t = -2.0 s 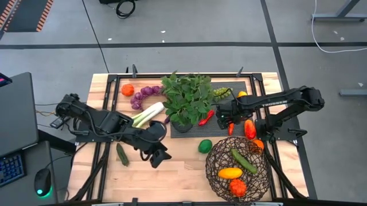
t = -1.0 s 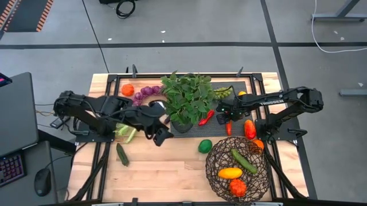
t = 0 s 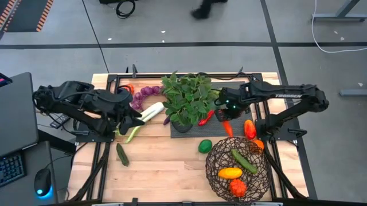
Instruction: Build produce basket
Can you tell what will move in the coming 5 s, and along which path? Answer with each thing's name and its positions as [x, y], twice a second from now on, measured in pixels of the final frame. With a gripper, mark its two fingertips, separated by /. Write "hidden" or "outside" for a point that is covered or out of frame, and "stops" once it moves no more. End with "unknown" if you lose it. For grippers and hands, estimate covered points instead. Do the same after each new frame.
orange carrot: [226, 124] [237, 149] [243, 160] [241, 167] stops
robot's left gripper: [142, 116]/[145, 123] [143, 107]/[148, 112] [143, 105]/[148, 110] [143, 105]/[148, 110] [143, 105]/[148, 110] [143, 108]/[147, 113] [143, 108]/[147, 113] [148, 110]/[151, 116] [147, 111]/[151, 117] [146, 106]/[151, 111] [146, 99]/[152, 103]
robot's right gripper: [223, 122]/[225, 121] [236, 152]/[238, 151] [240, 157]/[243, 156] [242, 162]/[249, 160] [241, 154]/[249, 151] [235, 128]/[246, 127] [239, 105]/[250, 106] [232, 101]/[245, 100] [235, 101]/[248, 97] [239, 100]/[250, 95] [238, 98]/[250, 94]

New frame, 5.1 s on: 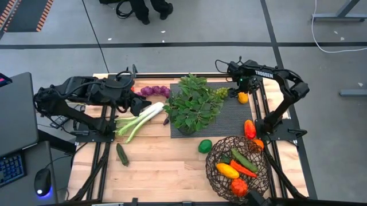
yellow lemon: [243, 97] [243, 97] [243, 97] [244, 98] [245, 102] [241, 113] [239, 141] [237, 162] [250, 175] [252, 180] [252, 180]
robot's left gripper: [146, 98]/[152, 102] [146, 98]/[152, 102] [146, 99]/[152, 102] [146, 101]/[152, 103] [146, 101]/[152, 104] [147, 95]/[152, 100] [148, 98]/[153, 103] [148, 108]/[151, 115] [148, 104]/[152, 110] stops
robot's right gripper: [237, 98]/[249, 94] [238, 101]/[249, 98] [237, 101]/[248, 98] [240, 100]/[247, 98] [244, 103]/[251, 101] [236, 114]/[243, 114] [235, 143]/[244, 142] [236, 150]/[249, 148] [244, 128]/[260, 126] [242, 130]/[256, 126] [242, 128]/[255, 125]

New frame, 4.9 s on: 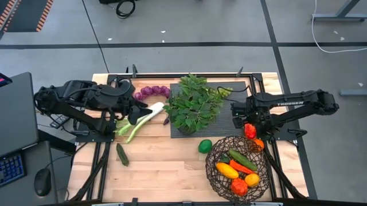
red-orange mango: [250, 129] [250, 129] [250, 129] [249, 130] [246, 129] [242, 128] [241, 137] [241, 150] [233, 157] stops
robot's left gripper: [148, 106]/[153, 111] [150, 109]/[154, 115] [149, 118]/[152, 124] [147, 120]/[150, 127] [147, 120]/[150, 127] [148, 118]/[151, 125] [150, 118]/[154, 124] [150, 118]/[154, 125] [149, 122]/[153, 129] [150, 119]/[154, 125] [151, 118]/[156, 122]
robot's right gripper: [242, 128]/[255, 125] [242, 131]/[255, 127] [244, 131]/[256, 127] [244, 133]/[256, 129] [242, 133]/[250, 130] [235, 123]/[243, 119] [237, 143]/[246, 139] [237, 150]/[248, 144] [233, 146]/[247, 139] [231, 124]/[245, 118] [231, 107]/[244, 101]

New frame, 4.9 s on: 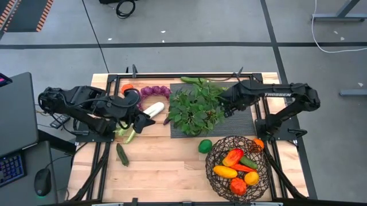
robot's left gripper: [150, 117]/[155, 122] [153, 116]/[159, 120] [161, 114]/[167, 117] [164, 110]/[170, 112] [164, 112]/[170, 114] [164, 109]/[170, 111] [164, 109]/[170, 112] [164, 114]/[170, 116] [163, 115]/[170, 118] [163, 117]/[169, 120] [163, 120]/[169, 123]
robot's right gripper: [231, 110]/[244, 104] [222, 93]/[234, 91] [221, 91]/[232, 90] [221, 93]/[227, 84] [220, 99]/[226, 90] [220, 98]/[224, 89] [220, 95]/[222, 90] [219, 93]/[220, 91] [222, 93]/[222, 92] [218, 95]/[220, 88] [220, 98]/[222, 90]

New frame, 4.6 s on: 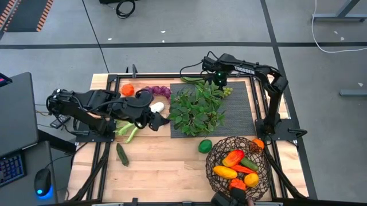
green grape bunch: [221, 93] [221, 93] [221, 92] [221, 91] [221, 91] [218, 87] [214, 85] [210, 93] [222, 114] [235, 136] [241, 150]
leafy potted plant: [196, 110] [196, 110] [196, 110] [196, 110] [196, 110] [196, 110] [195, 112] [193, 114] [195, 116] [197, 117] [199, 118]
robot's left gripper: [163, 118]/[169, 121] [163, 120]/[169, 123] [163, 120]/[169, 123] [162, 121]/[168, 124] [161, 121]/[167, 124] [161, 120]/[167, 124] [159, 119]/[164, 124] [151, 116]/[157, 123] [151, 119]/[155, 127] [152, 119]/[155, 128] [145, 110]/[148, 119]
robot's right gripper: [218, 95]/[220, 88] [220, 97]/[222, 90] [219, 95]/[220, 88] [219, 91]/[219, 88] [220, 89]/[220, 88] [221, 80]/[221, 80] [219, 75]/[219, 75] [216, 94]/[216, 94] [229, 105]/[229, 105] [245, 130]/[245, 130] [245, 148]/[247, 147]

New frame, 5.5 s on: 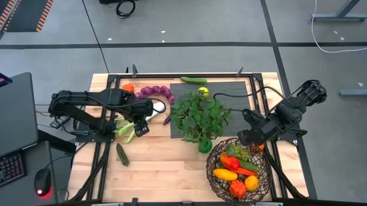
white and green scallion bunch: [142, 119] [142, 119] [142, 119] [142, 119] [142, 119] [140, 119] [140, 125] [142, 139] [162, 164] [168, 164] [171, 163]
robot's left gripper: [141, 118]/[145, 126] [140, 120]/[146, 127] [129, 130]/[136, 135] [135, 112]/[142, 122] [139, 112]/[145, 123] [142, 115]/[148, 123] [137, 119]/[139, 120] [141, 133]/[143, 135] [165, 160]/[166, 161] [170, 163]/[170, 165] [174, 161]/[173, 163]
robot's right gripper: [244, 141]/[253, 138] [234, 115]/[242, 112] [233, 104]/[239, 98] [240, 87]/[246, 81] [236, 84]/[243, 78] [234, 85]/[240, 80] [233, 85]/[240, 79] [238, 81]/[244, 75] [234, 100]/[234, 88] [224, 138]/[219, 122] [201, 153]/[199, 135]

